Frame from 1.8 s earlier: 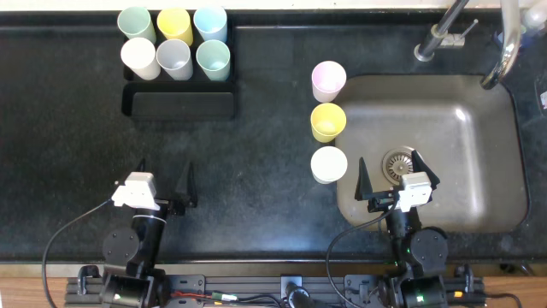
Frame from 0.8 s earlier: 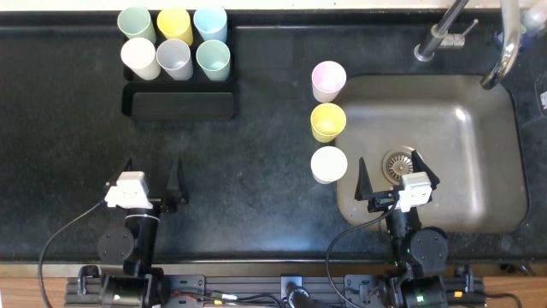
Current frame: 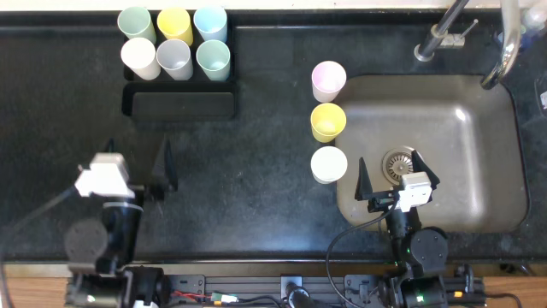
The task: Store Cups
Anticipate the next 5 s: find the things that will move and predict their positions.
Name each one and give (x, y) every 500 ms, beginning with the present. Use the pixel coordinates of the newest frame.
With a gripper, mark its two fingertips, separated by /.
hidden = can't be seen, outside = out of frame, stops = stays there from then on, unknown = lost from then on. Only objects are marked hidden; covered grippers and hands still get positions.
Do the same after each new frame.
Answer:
pink cup: (328, 81) (328, 81) (328, 81) (328, 81) (328, 81) (329, 81) (320, 68) (254, 27) (117, 71) (132, 87) (135, 85)
left gripper: (112, 138)/(166, 136) (181, 43)/(219, 74) (262, 36)/(296, 56) (290, 58)/(319, 71) (313, 75)/(335, 82) (314, 74)/(328, 79) (306, 60)/(314, 65) (234, 21)/(243, 25) (100, 68)/(109, 68) (114, 86)/(122, 85) (119, 82)/(127, 80)

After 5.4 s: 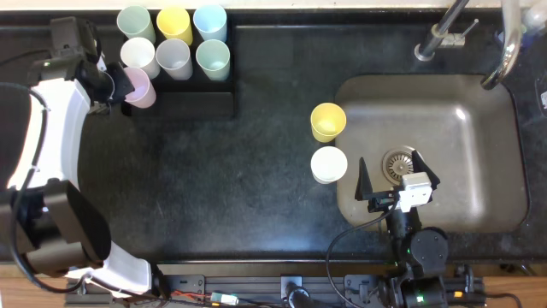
yellow cup: (328, 122) (328, 122) (328, 122) (328, 122) (328, 122) (327, 123) (327, 125) (320, 79) (266, 82) (213, 86) (171, 89)
left gripper: (121, 83)/(130, 80) (124, 87)/(134, 83) (116, 88)/(136, 79) (136, 74)/(175, 57) (276, 106)/(306, 107) (307, 117)/(326, 121) (313, 119)/(321, 122) (303, 75)/(313, 80) (251, 83)/(260, 86) (199, 90)/(208, 92) (158, 96)/(166, 98)

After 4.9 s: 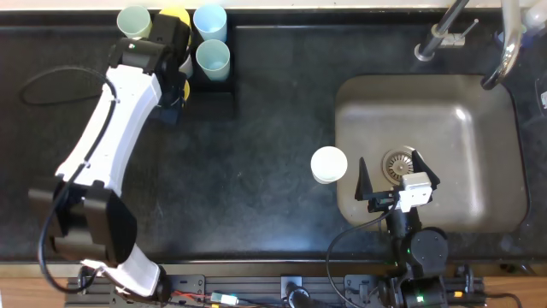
left gripper: (157, 96)/(166, 98) (161, 97)/(169, 98) (159, 98)/(168, 98) (155, 96)/(173, 96) (144, 98)/(171, 98) (82, 23)/(143, 17) (38, 56)/(119, 51) (89, 144)/(145, 135) (122, 152)/(174, 152) (130, 155)/(180, 158) (128, 156)/(178, 157)

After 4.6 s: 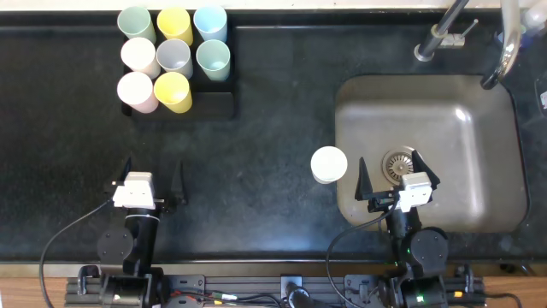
white cup: (329, 165) (329, 165) (329, 165) (329, 165) (329, 165) (329, 165) (329, 165) (329, 165) (325, 158) (316, 141) (307, 124)
right gripper: (362, 157)/(414, 150) (362, 157)/(414, 150) (362, 157)/(414, 150) (362, 157)/(414, 150) (361, 156)/(413, 149) (366, 160)/(421, 158) (347, 157)/(399, 158) (333, 159)/(378, 158) (328, 156)/(364, 154) (325, 141)/(350, 139) (321, 125)/(336, 124)

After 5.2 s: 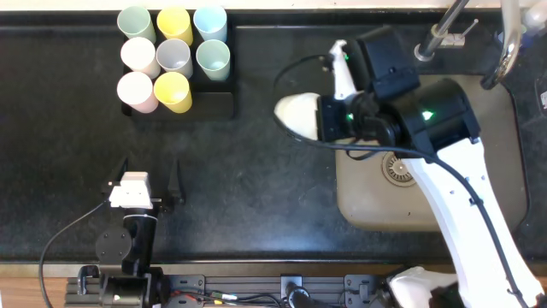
white cup: (303, 117) (255, 103) (225, 93) (222, 92) (220, 93) (217, 96) (211, 94) stops
right gripper: (320, 119)/(330, 118) (266, 102)/(275, 100) (232, 91)/(241, 89) (228, 90)/(237, 87) (227, 91)/(236, 88) (245, 82)/(265, 79) (295, 51)/(339, 48) (365, 77)/(433, 68) (383, 131)/(449, 121) (370, 152)/(426, 144) (366, 155)/(420, 147)

